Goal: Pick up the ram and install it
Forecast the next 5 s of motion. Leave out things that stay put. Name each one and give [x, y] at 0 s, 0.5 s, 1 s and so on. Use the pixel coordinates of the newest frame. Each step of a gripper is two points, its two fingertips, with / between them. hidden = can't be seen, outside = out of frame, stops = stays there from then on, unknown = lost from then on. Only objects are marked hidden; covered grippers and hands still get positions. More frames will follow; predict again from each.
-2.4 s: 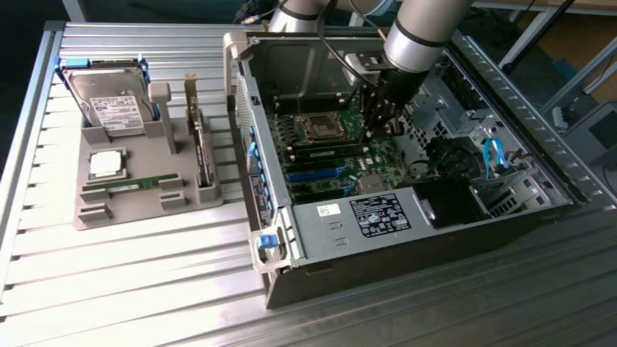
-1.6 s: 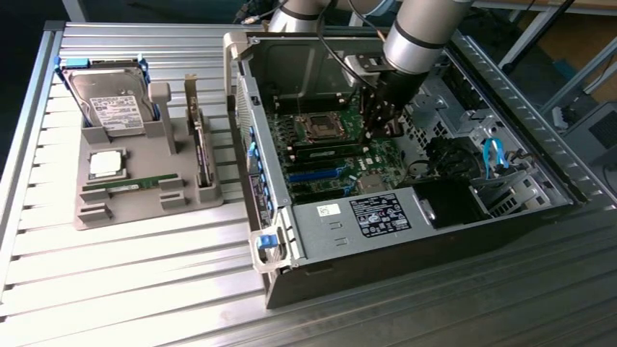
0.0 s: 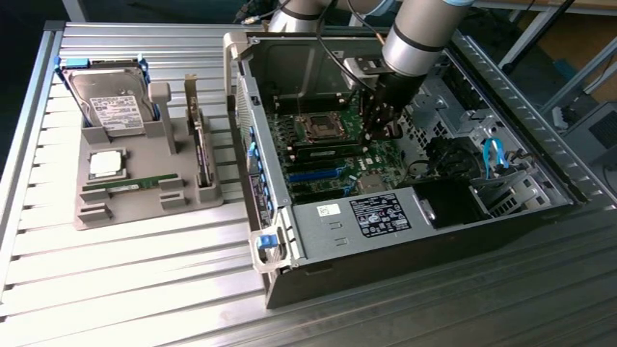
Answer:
black robot gripper: [362, 147]/[361, 143] [362, 147]/[361, 143] [362, 146]/[361, 142] [362, 144]/[362, 140] [364, 140]/[363, 136] [362, 139]/[361, 135] [350, 140]/[349, 136] [338, 141]/[337, 138] [326, 143]/[325, 139] [322, 143]/[321, 139] [319, 144]/[318, 140]

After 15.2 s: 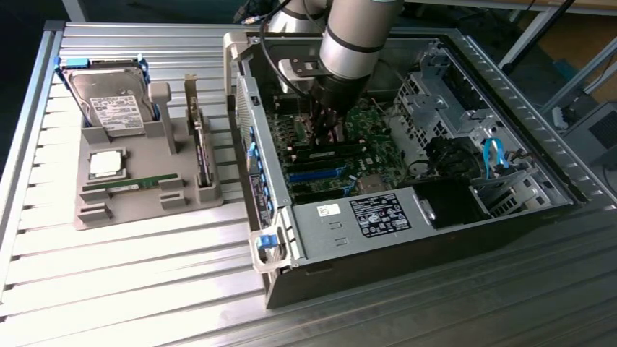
black robot gripper: [314, 151]/[313, 147] [314, 151]/[313, 147] [314, 151]/[313, 147] [314, 151]/[313, 147] [314, 150]/[313, 146] [316, 145]/[315, 141] [318, 139]/[317, 135] [320, 133]/[319, 129] [321, 128]/[320, 124] [323, 121]/[322, 117] [325, 114]/[324, 110]

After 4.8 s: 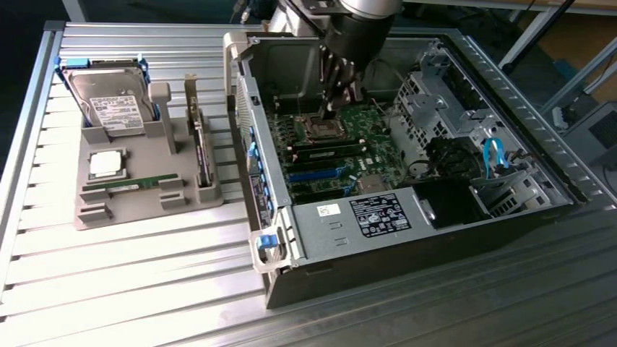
black robot gripper: [324, 117]/[323, 113] [327, 110]/[326, 106] [329, 104]/[328, 100] [331, 100]/[330, 96] [332, 100]/[331, 96] [337, 99]/[336, 95] [343, 99]/[342, 95] [349, 99]/[348, 95] [353, 98]/[352, 94] stops

